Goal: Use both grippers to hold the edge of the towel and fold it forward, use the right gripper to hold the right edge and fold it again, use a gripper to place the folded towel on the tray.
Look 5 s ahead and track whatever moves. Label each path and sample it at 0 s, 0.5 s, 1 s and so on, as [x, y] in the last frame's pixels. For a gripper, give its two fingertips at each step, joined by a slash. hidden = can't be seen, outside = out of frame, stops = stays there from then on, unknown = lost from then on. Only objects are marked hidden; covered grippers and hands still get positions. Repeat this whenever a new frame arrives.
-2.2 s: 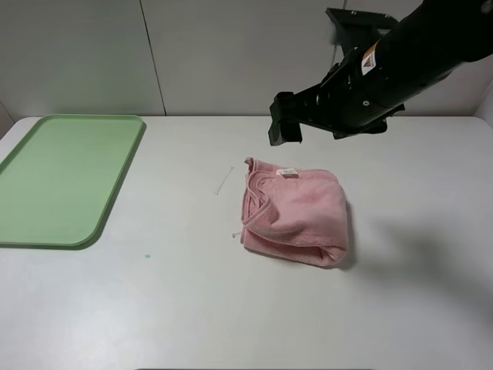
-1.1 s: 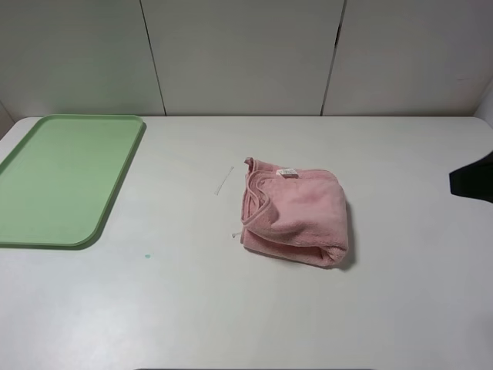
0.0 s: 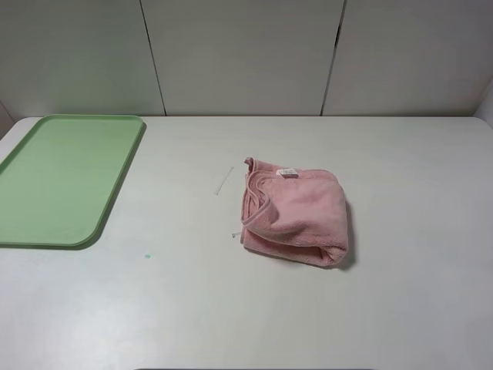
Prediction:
left gripper: outside outside outside outside outside outside [198, 202]/[202, 190] [227, 203]/[229, 184] [275, 207]/[271, 177] [293, 216]/[285, 184] [291, 222]/[286, 194]

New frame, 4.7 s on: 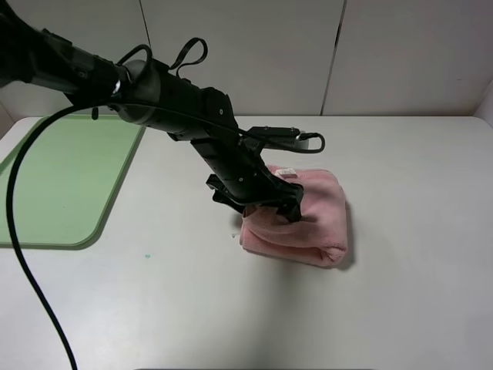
pink folded towel: [295, 214] [294, 214] [292, 214] [291, 214] [280, 208] [239, 184] [179, 165] [124, 158] [78, 157] [67, 161] [64, 165]
left gripper: [294, 221]/[287, 189] [288, 223]/[285, 198] [283, 226]/[283, 206] [279, 227]/[281, 213] [267, 218]/[270, 207] [229, 188]/[232, 180] [172, 166]/[176, 159] [115, 158]/[120, 151] [69, 156]/[74, 150] [59, 161]/[64, 154] [53, 161]/[57, 148]

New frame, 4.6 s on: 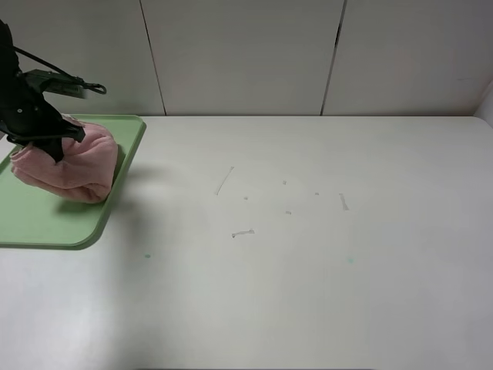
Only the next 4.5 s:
pink folded towel: [66, 162] [63, 166] [60, 170] stops
left gripper: [59, 162]/[63, 155] [52, 161]/[56, 147] [45, 159]/[50, 139] outside outside outside outside outside outside outside

